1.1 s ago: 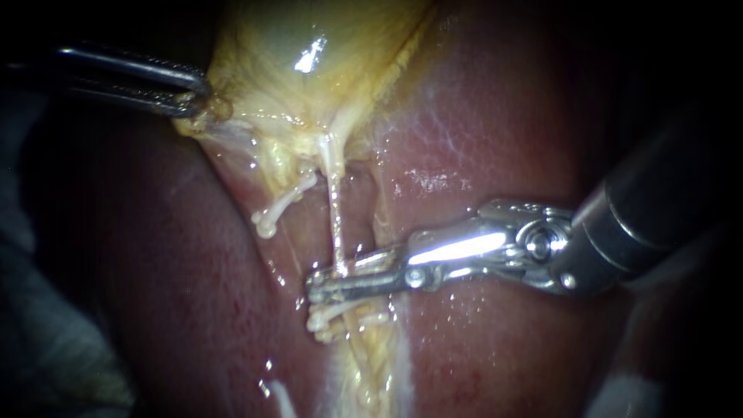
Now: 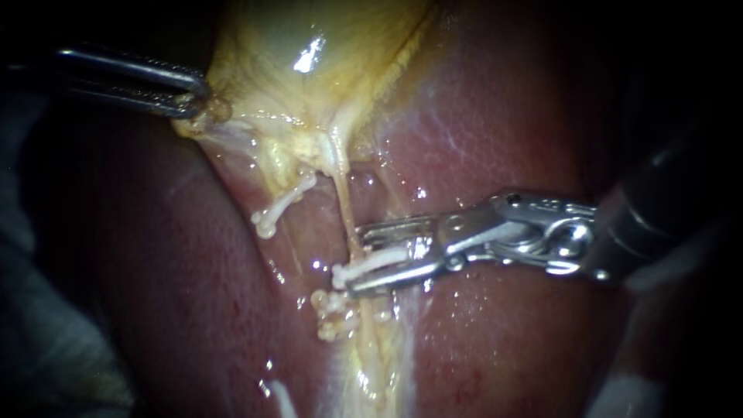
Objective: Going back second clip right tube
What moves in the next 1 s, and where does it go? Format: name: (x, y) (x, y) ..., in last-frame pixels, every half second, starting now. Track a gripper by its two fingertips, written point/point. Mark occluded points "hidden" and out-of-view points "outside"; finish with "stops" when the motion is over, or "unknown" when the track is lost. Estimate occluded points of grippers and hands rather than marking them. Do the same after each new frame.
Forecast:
white surgical clip: (370, 265) (360, 271) (380, 276)
yellow-green gallbladder: (313, 79) (313, 79) (344, 86)
white surgical clip: (282, 206) (282, 206) (313, 224)
left gripper: (210, 89)/(200, 110) (210, 89)/(200, 110) (266, 114)/(254, 135)
right gripper: (359, 235)/(347, 289) (438, 195)/(434, 268) (447, 199)/(445, 274)

